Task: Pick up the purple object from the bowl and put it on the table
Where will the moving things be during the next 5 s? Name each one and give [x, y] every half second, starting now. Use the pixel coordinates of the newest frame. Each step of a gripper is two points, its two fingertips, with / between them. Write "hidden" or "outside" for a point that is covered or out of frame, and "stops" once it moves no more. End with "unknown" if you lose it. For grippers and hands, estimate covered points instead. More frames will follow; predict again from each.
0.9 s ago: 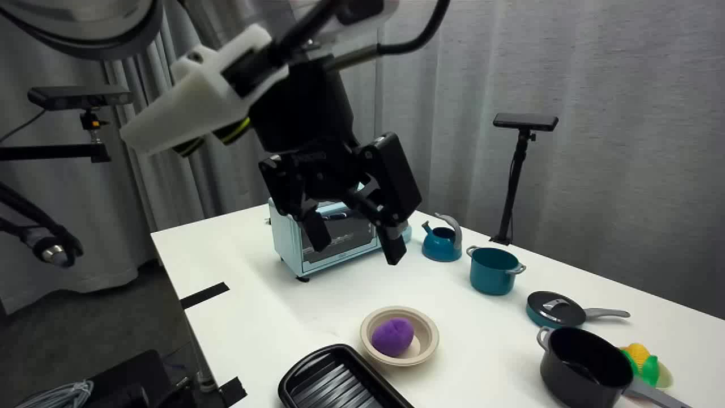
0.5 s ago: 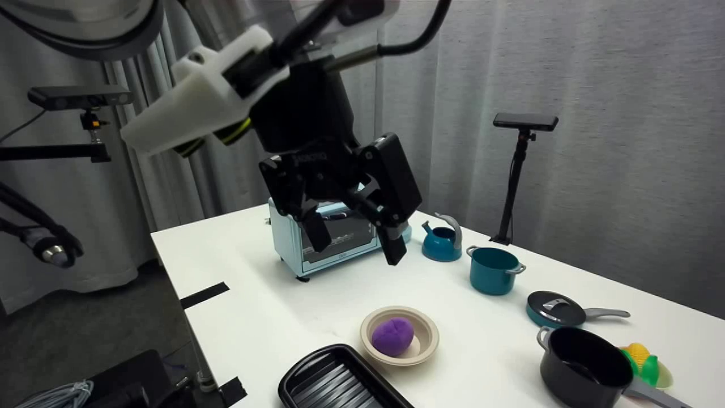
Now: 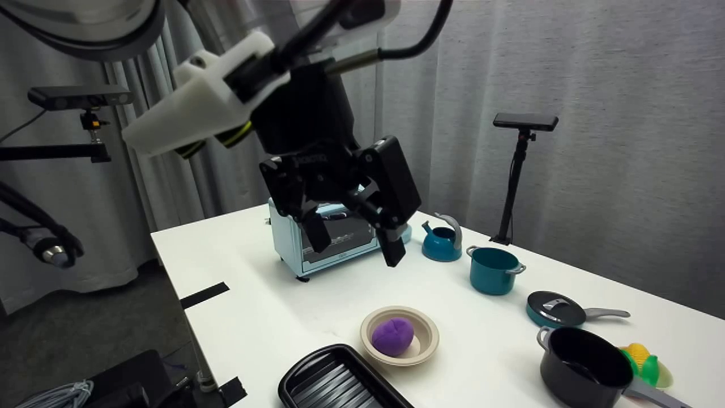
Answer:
purple plush toy: [392, 337] [392, 337] [392, 337] [392, 337] [392, 337] [392, 337] [391, 336] [390, 335] [390, 334] [393, 324] [400, 308]
gripper: [396, 259]/[328, 248] [408, 212]/[354, 206] [432, 219]/[386, 210] [416, 250]/[379, 237] [393, 262]/[358, 250] [396, 263]/[361, 252] [413, 273]/[376, 262] [430, 324]/[391, 307] [413, 345]/[377, 326] [400, 347]/[377, 334] [406, 321]/[395, 315]

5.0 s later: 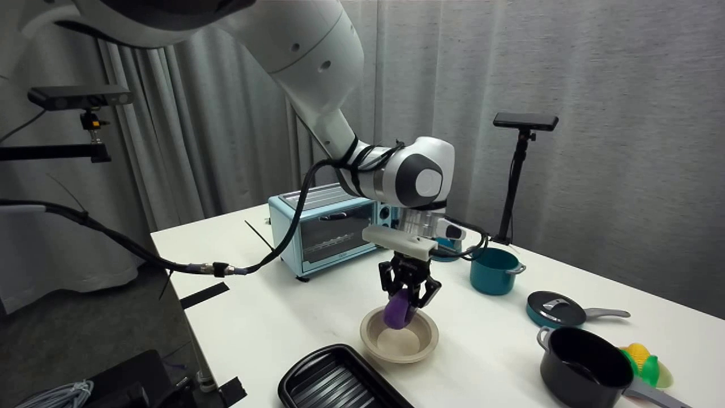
purple plush toy: [400, 308] [447, 285] [492, 326] [493, 393] [498, 407] hidden hidden hidden hidden hidden hidden
gripper: [406, 321]/[395, 315] [454, 289]/[442, 284] [506, 339]/[492, 332] outside/[494, 402] outside/[487, 407] [544, 394]/[493, 359] [546, 349]/[493, 320] [540, 337]/[488, 310] stops

